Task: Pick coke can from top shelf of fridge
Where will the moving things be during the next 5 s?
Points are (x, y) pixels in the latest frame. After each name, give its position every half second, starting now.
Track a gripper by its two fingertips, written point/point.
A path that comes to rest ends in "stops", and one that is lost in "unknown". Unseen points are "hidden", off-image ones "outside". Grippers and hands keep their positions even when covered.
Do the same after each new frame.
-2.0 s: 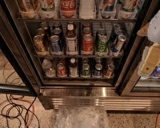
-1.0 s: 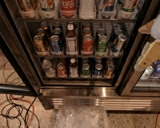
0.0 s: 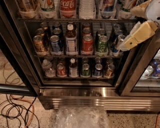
robot gripper: (122, 48)/(131, 11) (111, 46)/(126, 16) (95, 37)/(117, 15) (93, 33)/(118, 11) (82, 34)/(110, 14) (74, 34)/(99, 15) (76, 31)/(97, 15) (68, 32)/(91, 10) (56, 30)/(78, 7) (54, 27)/(79, 5) (53, 24)/(79, 4)

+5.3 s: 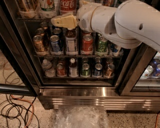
red Coca-Cola can: (68, 6) (68, 6) (68, 6) (68, 6) (68, 6) (68, 5) (68, 5) (68, 5) (67, 5) (66, 3) (66, 1)
clear plastic water bottle: (87, 5) (87, 5) (87, 5) (87, 5) (88, 4) (89, 4) (92, 3) stops
robot gripper: (53, 22)/(80, 2) (55, 19)/(76, 4) (55, 18)/(78, 1) (57, 11)/(79, 0) (58, 6)/(79, 0) (56, 7)/(77, 0) (58, 7)/(78, 0) (58, 7)/(76, 0) (58, 7)/(74, 0) (57, 5)/(74, 0) (57, 3)/(73, 0)

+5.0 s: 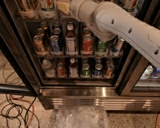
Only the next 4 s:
red Coca-Cola can: (66, 1) (65, 1) (63, 0) (64, 0) (68, 1) (72, 4) (82, 7) (97, 15) (112, 24)
robot gripper: (57, 3)/(73, 0) (56, 2)/(72, 0) (54, 1)/(71, 0) (55, 0)/(71, 0) (58, 2)/(76, 0) (62, 6)/(79, 0) (71, 9)/(87, 1) (86, 19)/(101, 11) (102, 30)/(115, 21)

